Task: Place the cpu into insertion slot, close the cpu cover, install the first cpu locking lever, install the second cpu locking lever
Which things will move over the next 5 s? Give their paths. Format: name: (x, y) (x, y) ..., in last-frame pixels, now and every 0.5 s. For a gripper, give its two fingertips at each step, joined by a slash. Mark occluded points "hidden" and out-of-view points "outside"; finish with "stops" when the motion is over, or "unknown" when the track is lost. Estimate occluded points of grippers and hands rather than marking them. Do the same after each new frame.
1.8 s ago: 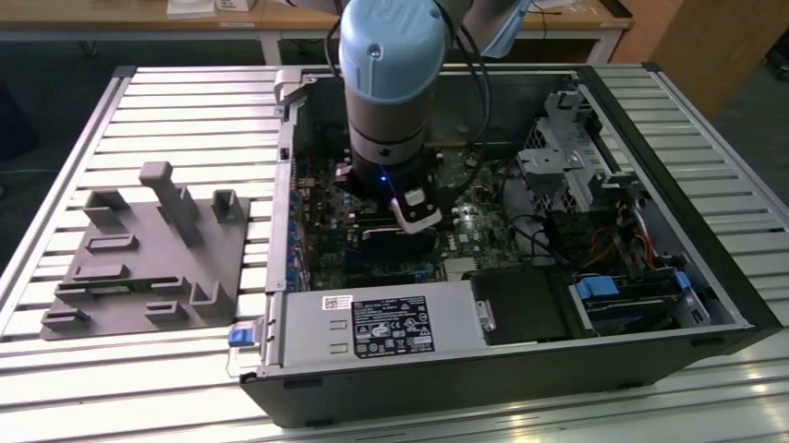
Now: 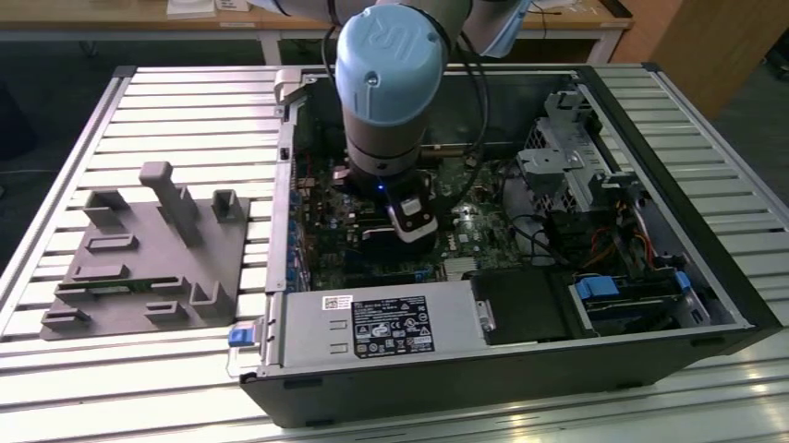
gripper: (383, 212)/(383, 212) (383, 211)/(383, 211) (383, 212)/(382, 211) (382, 213)/(382, 213) (382, 209)/(382, 209) (383, 202)/(383, 202) (390, 206)/(390, 206) (403, 205)/(403, 205) (410, 201)/(410, 201) (412, 197)/(411, 197) (411, 191)/(411, 191)

